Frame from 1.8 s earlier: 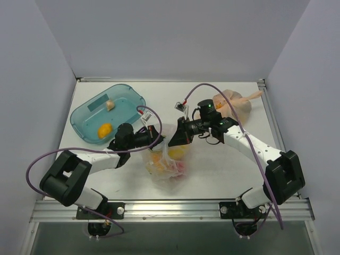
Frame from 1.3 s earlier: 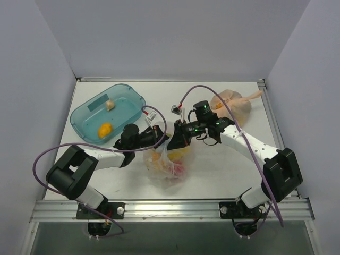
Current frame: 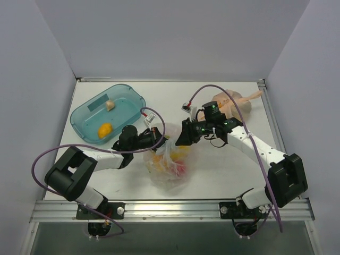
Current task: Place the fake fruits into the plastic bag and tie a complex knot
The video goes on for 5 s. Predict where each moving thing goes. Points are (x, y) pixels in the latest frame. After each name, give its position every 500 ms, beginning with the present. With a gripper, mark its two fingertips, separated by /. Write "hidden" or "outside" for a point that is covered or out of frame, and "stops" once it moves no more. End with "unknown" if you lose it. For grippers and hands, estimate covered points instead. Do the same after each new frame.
robot's left gripper: (176, 145)/(176, 145) (177, 145)/(177, 145) (177, 143)/(177, 143) (178, 141)/(178, 141) (179, 146)/(179, 146) (180, 144)/(180, 144) (179, 147)/(179, 147) (179, 151)/(179, 151) stops
robot's right gripper: (176, 144)/(178, 142) (170, 141)/(173, 140) (172, 143)/(178, 140) (185, 142)/(187, 140) (173, 149)/(178, 145) (165, 143)/(171, 140) (165, 143)/(170, 141) (181, 148)/(184, 144) (182, 151)/(183, 150) (182, 157)/(182, 156) (177, 154)/(179, 152)

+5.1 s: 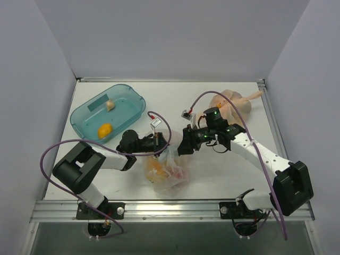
clear plastic bag of fake fruits: (167, 162) (167, 163) (169, 164) (170, 165) (171, 164) (170, 161) (170, 159) (170, 159) (170, 159) (171, 157) (172, 154)
robot's left gripper: (180, 154)/(180, 154) (182, 152)/(182, 152) (182, 152)/(182, 152) (182, 153)/(182, 154) (173, 147)/(173, 149) (155, 141)/(157, 148) (163, 155)/(164, 169) (165, 151)/(168, 163) (166, 152)/(167, 152) (160, 143)/(160, 143) (154, 138)/(154, 138)
robot's right gripper: (175, 153)/(178, 150) (170, 150)/(173, 147) (172, 154)/(175, 150) (176, 156)/(178, 154) (177, 156)/(178, 154) (178, 153)/(179, 152) (175, 148)/(176, 147) (175, 149)/(176, 148) (177, 151)/(177, 150) (180, 152)/(180, 150) (189, 154)/(190, 152)

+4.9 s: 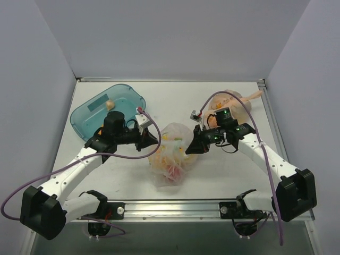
robot's left gripper: (157, 141)/(157, 141) (150, 137)/(150, 137) (143, 138)/(143, 138) (138, 133)/(144, 149) (149, 139)/(148, 156) (159, 146)/(158, 149) (152, 147)/(152, 147) (146, 143)/(146, 143) (144, 146)/(144, 146) (143, 148)/(143, 148) (138, 142)/(140, 156)
robot's right gripper: (186, 152)/(187, 151) (195, 153)/(195, 152) (203, 151)/(203, 150) (201, 154)/(206, 144) (200, 163)/(204, 148) (200, 161)/(202, 154) (200, 152)/(201, 150) (206, 146)/(207, 144) (211, 149)/(212, 148) (215, 148)/(215, 147) (214, 159)/(220, 140)

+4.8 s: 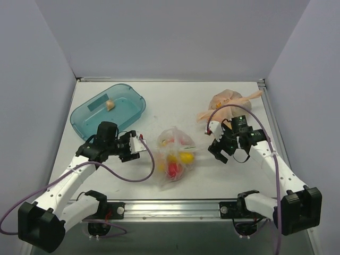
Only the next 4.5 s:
clear plastic bag of fake fruits: (174, 156) (174, 155) (174, 151) (176, 146) (176, 147) (176, 133) (176, 123) stops
robot's left gripper: (136, 142)/(138, 155) (146, 146)/(145, 160) (147, 149)/(147, 149) (150, 138)/(150, 138) (148, 140)/(148, 140) (149, 127)/(149, 127) (151, 118)/(151, 118) (133, 116)/(149, 119) (119, 110)/(135, 116) (115, 138)/(131, 145)
robot's right gripper: (216, 158)/(224, 142) (207, 158)/(209, 139) (202, 143)/(203, 142) (203, 137)/(204, 137) (207, 139)/(209, 140) (208, 127)/(209, 127) (205, 118)/(207, 118) (208, 120)/(224, 118) (216, 126)/(234, 120) (208, 157)/(224, 152)

